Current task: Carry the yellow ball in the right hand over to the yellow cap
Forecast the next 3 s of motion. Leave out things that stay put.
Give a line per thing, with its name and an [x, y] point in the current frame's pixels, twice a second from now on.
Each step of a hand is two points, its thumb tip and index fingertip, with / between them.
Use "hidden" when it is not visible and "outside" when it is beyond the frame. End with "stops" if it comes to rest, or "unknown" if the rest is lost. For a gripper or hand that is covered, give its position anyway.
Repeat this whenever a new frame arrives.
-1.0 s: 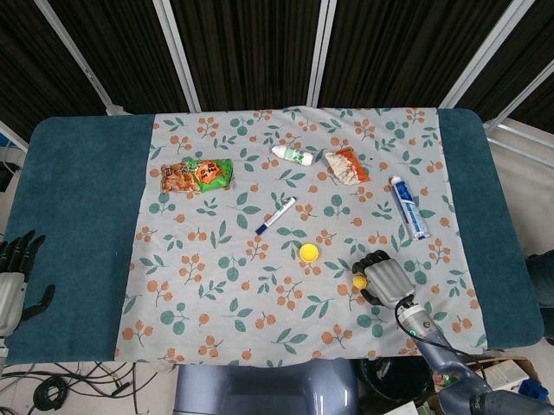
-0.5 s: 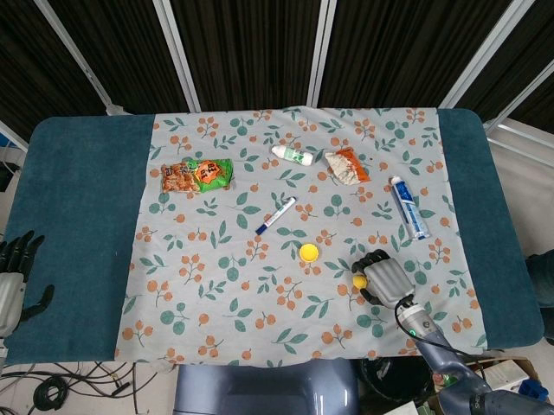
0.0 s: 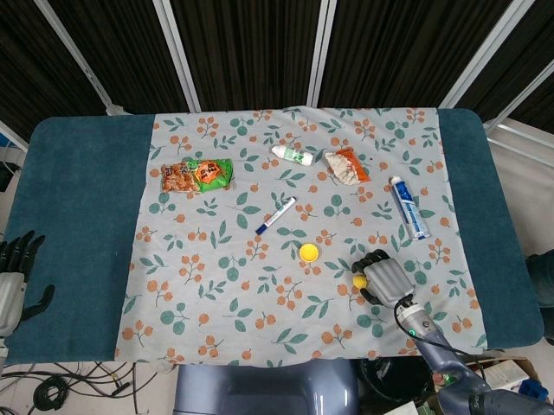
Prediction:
yellow ball: [360, 281] [360, 282] [357, 275] [333, 255] [308, 254] stops
right robot hand: [362, 290]/[354, 271] [363, 291]/[356, 274] [359, 284]/[353, 268] [336, 265]/[328, 248] [312, 262]/[305, 247] [310, 263]/[300, 244] [315, 262]/[297, 228]

